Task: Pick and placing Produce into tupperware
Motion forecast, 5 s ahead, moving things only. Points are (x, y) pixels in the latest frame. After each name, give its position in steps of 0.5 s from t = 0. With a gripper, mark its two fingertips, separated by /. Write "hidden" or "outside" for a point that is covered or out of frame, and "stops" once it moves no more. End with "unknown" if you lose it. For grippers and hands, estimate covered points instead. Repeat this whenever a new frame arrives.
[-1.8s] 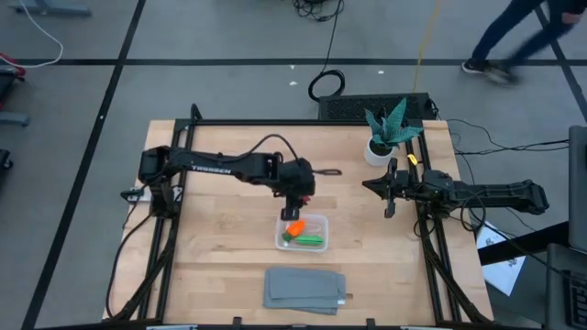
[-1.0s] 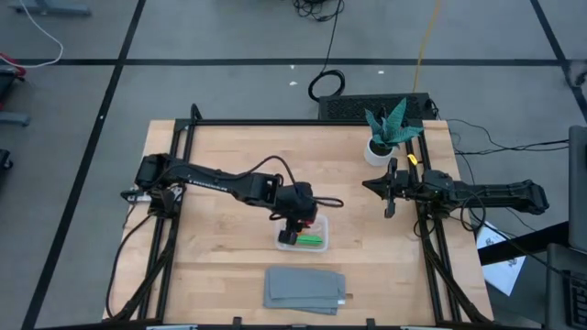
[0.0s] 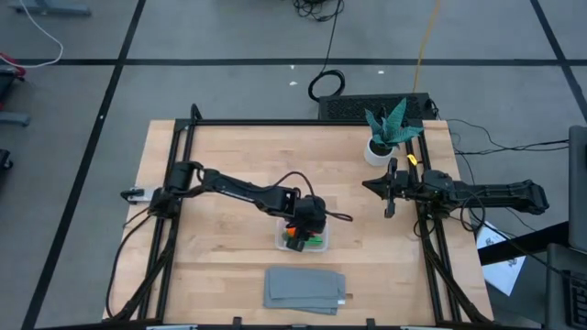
robot's left gripper: (318, 226)/(314, 236) (318, 226)/(313, 235) (318, 226)/(314, 235) (317, 226)/(313, 236) (317, 224)/(311, 237) (318, 213)/(313, 225) (315, 205)/(314, 208) (304, 200)/(304, 200) (300, 203)/(300, 203) (298, 210)/(298, 211) (298, 213)/(298, 214)

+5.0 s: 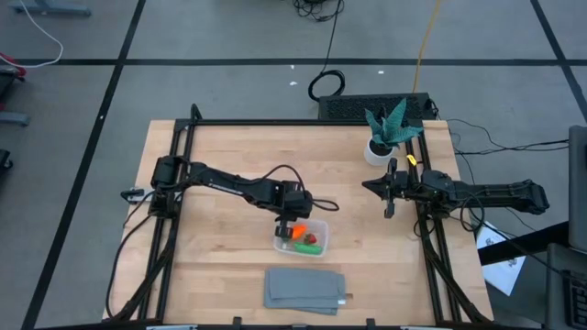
robot's left gripper: (298, 213)/(298, 214) (292, 205)/(292, 205) (290, 210)/(290, 211) (289, 215)/(289, 216) (290, 208)/(290, 209) (294, 185)/(294, 186) (273, 168)/(273, 168) (261, 178)/(261, 178) (239, 175)/(239, 175) (235, 182)/(235, 182) (235, 190)/(235, 190)

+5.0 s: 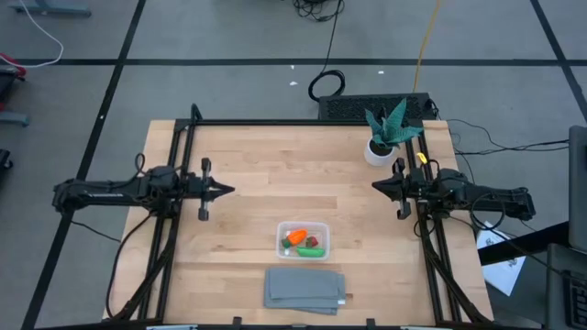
robot's left gripper: (235, 190)/(235, 190) (227, 191)/(227, 191) (227, 200)/(227, 200) (228, 198)/(228, 198) stops

